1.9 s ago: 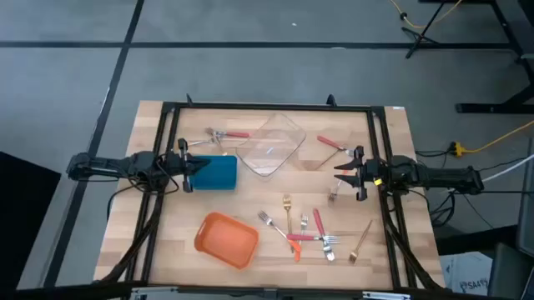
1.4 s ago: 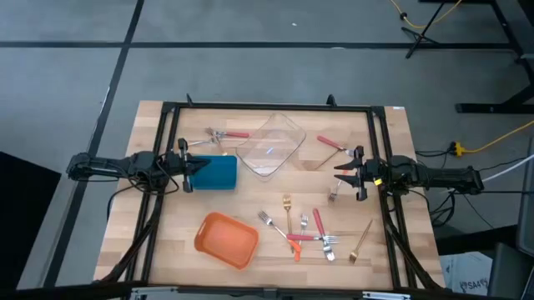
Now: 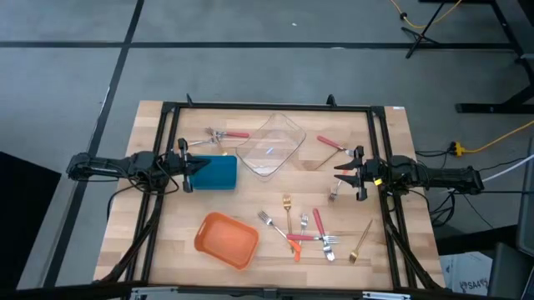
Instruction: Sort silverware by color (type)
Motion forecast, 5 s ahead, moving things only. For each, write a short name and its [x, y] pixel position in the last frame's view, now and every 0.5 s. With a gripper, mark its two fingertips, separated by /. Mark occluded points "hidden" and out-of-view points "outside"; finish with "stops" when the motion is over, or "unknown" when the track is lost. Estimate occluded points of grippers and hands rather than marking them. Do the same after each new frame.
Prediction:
robot's right gripper: [334, 175]/[334, 169] [334, 175]/[334, 169] [334, 175]/[334, 169] [335, 175]/[334, 167] [335, 177]/[334, 165] [337, 174]/[335, 162] [339, 169]/[338, 157] [340, 155]/[343, 142] [337, 135]/[347, 125] [333, 134]/[343, 126] [334, 142]/[343, 134]

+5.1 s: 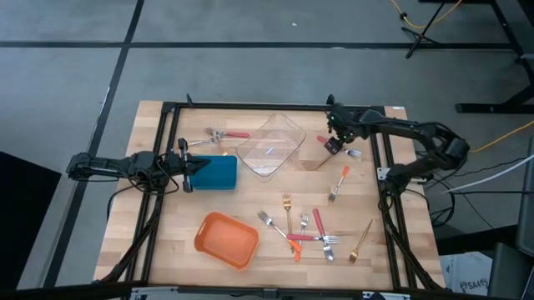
pink-handled fork: [338, 147] [338, 147] [338, 147] [338, 147] [338, 147] [338, 147] [338, 147] [338, 148] [337, 142] [334, 131] [322, 115]
robot's right gripper: [334, 144]/[343, 136] [337, 149]/[345, 141] [337, 150]/[344, 143] [337, 151]/[342, 145] [337, 152]/[341, 146] [338, 153]/[342, 148] [338, 152]/[340, 150] [339, 152]/[340, 151] [336, 144]/[336, 143] [334, 132]/[334, 132] [325, 107]/[326, 106]

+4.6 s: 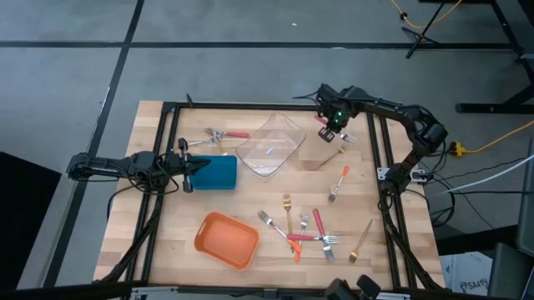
pink-handled fork: [334, 128] [318, 112] [301, 103] [275, 127] [273, 141] [273, 144] [272, 148] [271, 151] stops
robot's right gripper: [333, 129]/[334, 128] [322, 103]/[323, 102] [293, 105]/[293, 104] [274, 130]/[274, 128] [272, 144]/[272, 143] [273, 150]/[273, 149] [272, 151]/[272, 150] [272, 152]/[271, 149] [272, 153]/[270, 148] [275, 152]/[273, 148] [290, 139]/[289, 133]

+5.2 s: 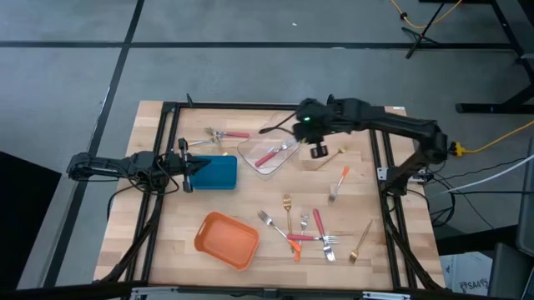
robot's right gripper: [304, 135]/[303, 128] [331, 135]/[331, 128] [338, 146]/[337, 140] [334, 146]/[335, 140] [333, 151]/[334, 146] [335, 156]/[335, 151] [335, 159]/[335, 154] [333, 159]/[333, 154] [334, 162]/[334, 159] stops

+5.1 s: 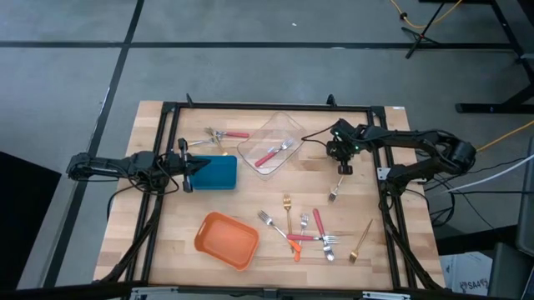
gold fork: [329, 157] hidden hidden hidden [304, 167] [298, 171] [294, 171] [291, 171] [289, 172] stops
robot's left gripper: [211, 161]/[211, 161] [211, 161]/[211, 161] [211, 161]/[211, 161] [211, 160]/[211, 160] [207, 156]/[207, 156] [207, 152]/[207, 152] [219, 149]/[219, 149] [231, 142]/[231, 143] [252, 144]/[253, 148] [274, 158]/[274, 160] [282, 169]/[283, 170]
robot's right gripper: [333, 159]/[333, 159] [337, 160]/[336, 160] [338, 157]/[338, 157] [330, 167]/[330, 167] [318, 175]/[318, 175] [301, 172]/[301, 172] [297, 170]/[297, 170] [297, 170]/[297, 170] [293, 169]/[293, 169] [290, 167]/[290, 167] [291, 165]/[291, 165]

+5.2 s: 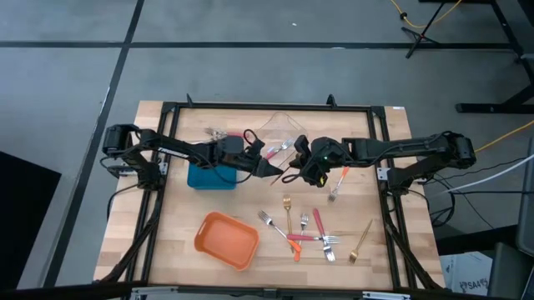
gold fork: [286, 171] [286, 171] [286, 170] [286, 170] [286, 170] [287, 169] [287, 169] [288, 169] [289, 169] [261, 193] [227, 222]
robot's left gripper: [282, 172]/[283, 172] [281, 176]/[283, 175] [281, 177]/[282, 176] [279, 179]/[281, 178] [280, 178]/[281, 178] [280, 177]/[281, 177] [280, 177]/[281, 177] [280, 177]/[281, 177] [280, 178]/[280, 178] [260, 200]/[260, 201] [209, 230]/[210, 230]
robot's right gripper: [291, 165]/[291, 165] [291, 163]/[291, 163] [291, 163]/[291, 163] [291, 163]/[291, 163] [291, 163]/[291, 163] [291, 163]/[291, 163] [292, 164]/[290, 162] [293, 165]/[290, 160] [307, 158]/[305, 152] [321, 152]/[321, 146] [322, 153]/[321, 147]

